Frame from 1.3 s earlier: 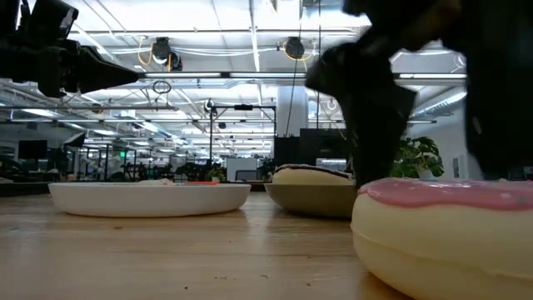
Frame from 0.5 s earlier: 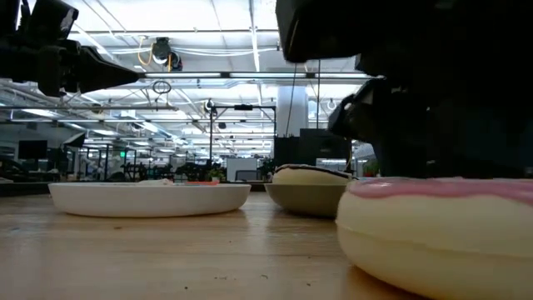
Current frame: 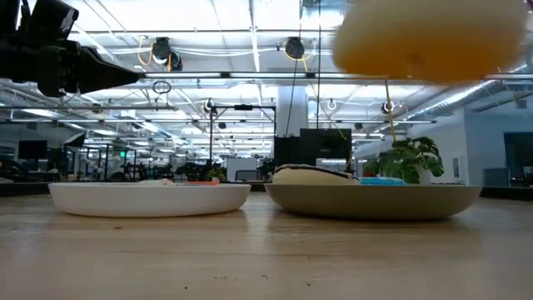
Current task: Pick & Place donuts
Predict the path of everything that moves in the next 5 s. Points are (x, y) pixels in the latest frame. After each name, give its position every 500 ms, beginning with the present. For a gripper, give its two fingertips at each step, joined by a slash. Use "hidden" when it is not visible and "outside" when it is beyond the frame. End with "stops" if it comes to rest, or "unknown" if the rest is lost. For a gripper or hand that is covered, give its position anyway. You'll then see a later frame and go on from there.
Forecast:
pink frosted donut: (433, 35) (427, 37) (420, 40) (417, 53) (428, 108) (440, 163) (430, 171) (424, 172) (422, 170) (425, 167) (430, 170)
robot's right gripper: (408, 101)/(407, 102) outside outside (407, 61)/(407, 62) (425, 135)/(425, 135) (418, 160)/(418, 160) (419, 173)/(419, 174) (402, 168)/(404, 173) (401, 146)/(405, 157) (402, 135)/(405, 146) (414, 141)/(417, 150)

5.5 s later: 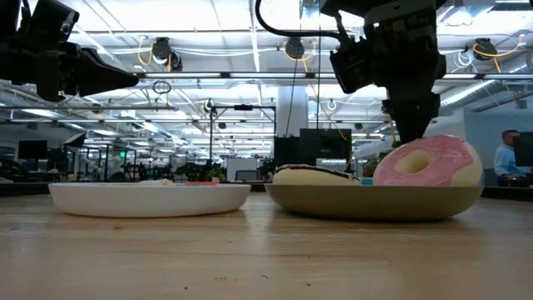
robot's left gripper: (140, 78)/(139, 79) (140, 78)/(140, 79) (140, 59)/(140, 59) (139, 55)/(139, 55) (130, 59)/(130, 59) (129, 23)/(129, 23) (118, 38)/(118, 38) (122, 62)/(122, 62) (126, 67)/(124, 66) (127, 63)/(124, 62) (127, 63)/(124, 61)
robot's right gripper: (395, 126)/(399, 136) (353, 64)/(355, 75) (373, 36)/(373, 40) (395, 56)/(395, 56) (409, 53)/(409, 53) (413, 55)/(413, 55) (419, 52)/(419, 52) (419, 68)/(419, 68) stops

